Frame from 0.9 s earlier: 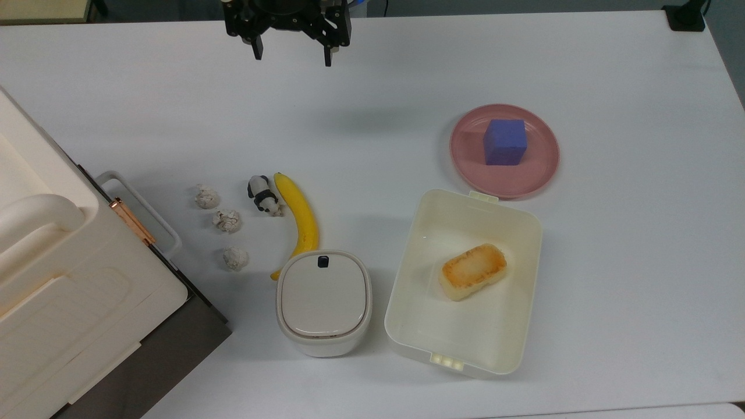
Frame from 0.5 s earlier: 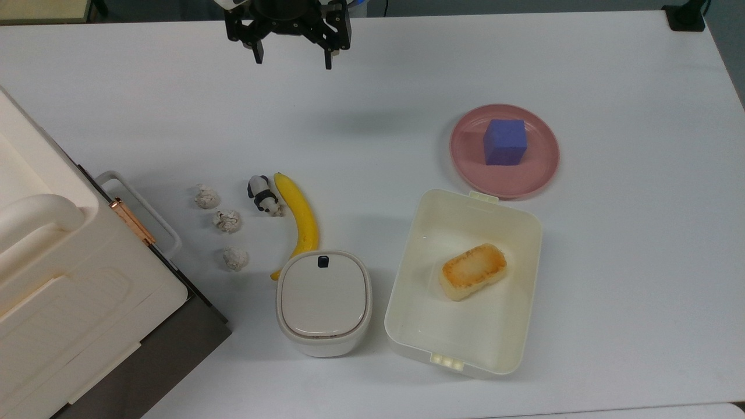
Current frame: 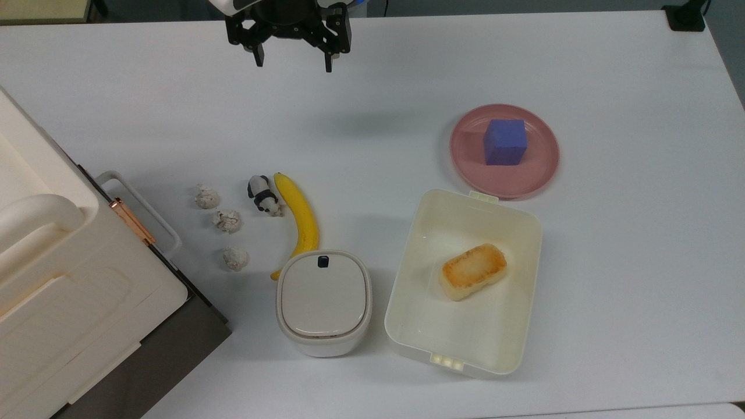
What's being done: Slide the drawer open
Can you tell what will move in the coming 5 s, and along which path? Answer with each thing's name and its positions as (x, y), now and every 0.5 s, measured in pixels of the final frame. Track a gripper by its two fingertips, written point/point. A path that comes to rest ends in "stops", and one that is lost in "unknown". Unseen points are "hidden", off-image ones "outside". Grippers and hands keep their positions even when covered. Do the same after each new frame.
wooden drawer with white handle: (66, 263) (66, 263) (66, 263) (66, 263) (66, 263) (66, 263) (66, 263) (66, 263) (66, 263) (70, 261) (86, 250)
gripper: (264, 63)/(326, 67) (266, 64)/(328, 69) (269, 93)/(330, 97) (272, 143)/(330, 143) (251, 170)/(308, 168) (172, 173)/(236, 162) (156, 206)/(216, 195) (150, 219)/(195, 211) (145, 224)/(174, 218) (158, 223)/(167, 221) (166, 217)/(175, 214)

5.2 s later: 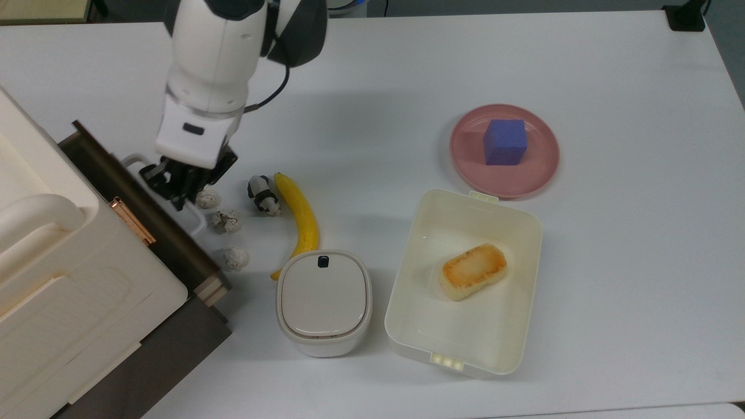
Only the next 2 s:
wooden drawer with white handle: (93, 244) (137, 214) (170, 195) stops
gripper: (178, 207)/(186, 204) (223, 172)/(231, 169) (258, 155)/(265, 152) (270, 146)/(319, 126) (315, 97)/(373, 95)

